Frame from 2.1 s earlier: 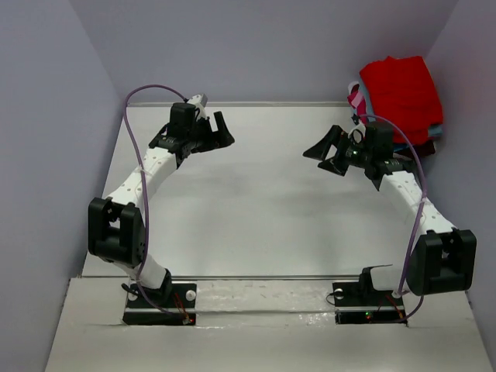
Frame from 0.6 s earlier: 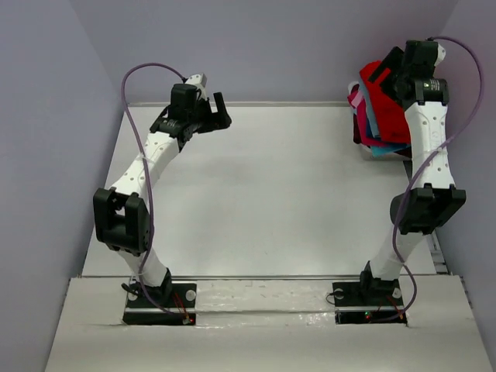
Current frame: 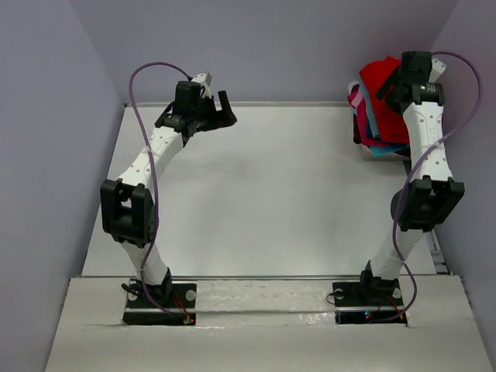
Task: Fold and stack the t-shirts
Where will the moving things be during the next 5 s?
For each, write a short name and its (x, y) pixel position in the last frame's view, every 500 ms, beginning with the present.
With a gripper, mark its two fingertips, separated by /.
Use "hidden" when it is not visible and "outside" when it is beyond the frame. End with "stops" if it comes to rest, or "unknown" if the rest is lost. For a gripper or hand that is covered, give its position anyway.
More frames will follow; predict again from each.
red t-shirt: (401, 98) (401, 98) (398, 103) (360, 122) (296, 148) (281, 165) (299, 176) (309, 182) (308, 183) (302, 171) (290, 143)
robot's left gripper: (214, 123)/(236, 119) (215, 128)/(237, 124) (216, 127)/(238, 123) (214, 131)/(236, 126) (211, 132)/(233, 128) (195, 131)/(219, 126) (191, 127)/(216, 122) (205, 140)/(229, 137) (213, 150)/(236, 148) stops
robot's right gripper: (387, 98)/(408, 113) (394, 108)/(395, 109) (395, 108)/(395, 109) (380, 103)/(381, 103) (320, 109)/(320, 109) (303, 128)/(303, 128) (275, 149)/(288, 147) (292, 190)/(305, 190) (301, 197)/(313, 199) (304, 193)/(305, 193) (296, 150)/(296, 150)

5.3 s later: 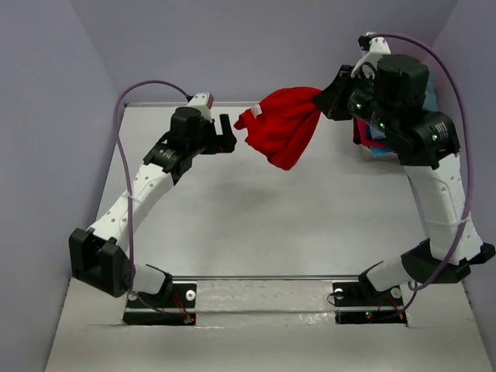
red t-shirt: (282, 124) (315, 162) (278, 164) (265, 183) (265, 193) stops
robot's left gripper: (210, 139)/(235, 139) (200, 121)/(227, 120) (201, 130)/(227, 129) (202, 130)/(228, 129) (202, 140)/(228, 139) (204, 154)/(229, 152) (214, 186)/(237, 183) (214, 195)/(236, 192) (214, 200)/(237, 197) (223, 204)/(241, 201) (229, 205)/(239, 203)
robot's right gripper: (314, 95)/(314, 95) (302, 118)/(302, 118) (281, 113)/(281, 113) (264, 136)/(264, 136) (274, 160)/(292, 159) (267, 190)/(282, 189) (264, 207)/(278, 206) stops

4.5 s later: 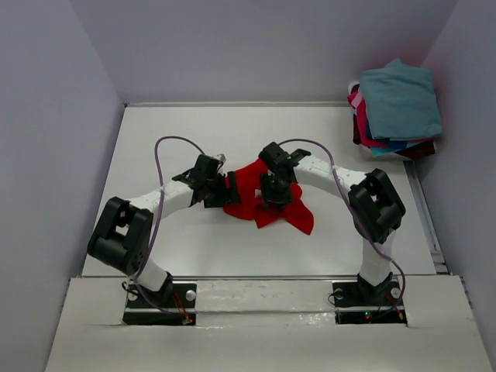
red t-shirt: (265, 194) (267, 194) (268, 194) (269, 193) (269, 192) (269, 192) (268, 192) (263, 184) (254, 167) (249, 158) (252, 156)
robot's left gripper: (224, 204)/(241, 201) (229, 205)/(239, 203) (233, 201)/(233, 201) (232, 180)/(232, 180) (231, 181)/(231, 181) (231, 177)/(231, 177) (230, 178)/(230, 178) (224, 151)/(224, 151) (200, 130)/(200, 130) (182, 118)/(182, 118) (176, 110)/(176, 110)
robot's right gripper: (264, 209)/(277, 209) (266, 209)/(275, 209) (272, 203)/(272, 203) (268, 190)/(282, 189) (269, 197)/(283, 195) (271, 206)/(282, 204) (276, 200)/(277, 200) (278, 160)/(278, 160) (298, 139)/(299, 139) (313, 116)/(313, 116) (319, 105)/(320, 105)

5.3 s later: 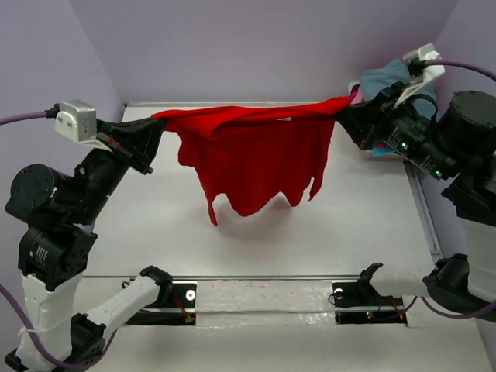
red t-shirt: (254, 154) (253, 171) (248, 182) (245, 189) (249, 184) (251, 183) (251, 183) (251, 183) (252, 184) (254, 186) (258, 192)
robot's left gripper: (163, 114)/(163, 114) (155, 113)/(155, 113) (186, 121)/(186, 121) (202, 145)/(202, 145) (206, 130)/(206, 130) (201, 131)/(222, 125) (226, 179)/(249, 176) (238, 204)/(259, 203) (235, 215)/(256, 213) (229, 214)/(250, 211) (218, 186)/(239, 181)
robot's right gripper: (339, 103)/(339, 103) (341, 102)/(341, 102) (294, 126)/(295, 125) (285, 142)/(286, 142) (296, 117)/(296, 117) (284, 130)/(306, 133) (279, 156)/(291, 157) (279, 161)/(285, 162) (281, 164)/(286, 164) (292, 175)/(295, 175) (303, 201)/(306, 201)

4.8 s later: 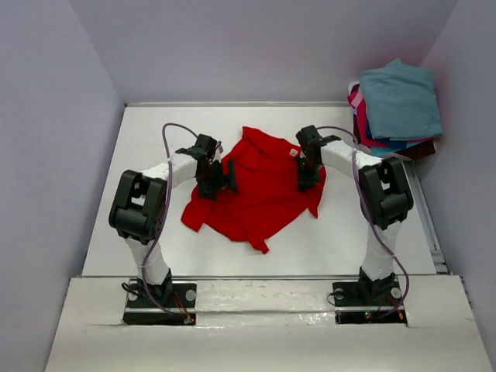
red t-shirt: (256, 189) (262, 196) (262, 199) stops
robot's left gripper: (217, 198)/(238, 193) (229, 163)/(248, 158) (229, 162)/(249, 158) (229, 144)/(252, 143) (222, 201)/(244, 198) (224, 204)/(246, 201) (228, 214)/(248, 208) (211, 214)/(231, 205) (204, 219)/(223, 209) (200, 189)/(221, 180) (200, 181)/(221, 173)
robot's right gripper: (300, 190)/(303, 190) (291, 217)/(293, 217) (279, 218)/(285, 217) (268, 194)/(282, 192) (273, 196)/(286, 195) (282, 208)/(290, 207) (287, 206)/(294, 206) (300, 203)/(307, 204) (302, 203)/(309, 204) (306, 184)/(315, 185) (295, 175)/(303, 176)

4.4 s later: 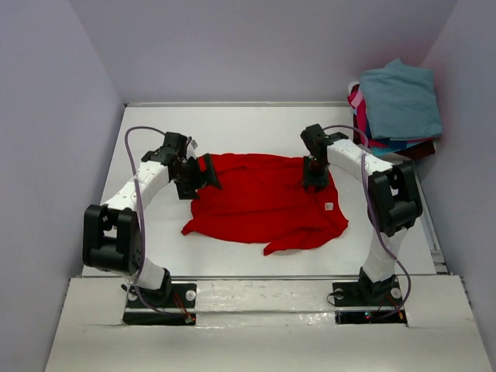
robot's left gripper: (200, 197)/(221, 188) (200, 183)/(221, 174) (201, 168)/(221, 160) (200, 168)/(221, 161) (200, 169)/(221, 162) (199, 171)/(220, 164) (197, 170)/(218, 163) (191, 176)/(210, 170) (198, 175)/(211, 170) (200, 171)/(204, 169) (199, 163)/(199, 163)
robot's right gripper: (308, 192)/(316, 192) (297, 174)/(306, 175) (287, 171)/(297, 172) (279, 185)/(290, 185) (284, 184)/(294, 183) (288, 183)/(291, 183) (291, 177)/(293, 176) (291, 171)/(293, 171) (291, 171)/(293, 171) (293, 173)/(294, 172) (293, 160)/(294, 160)

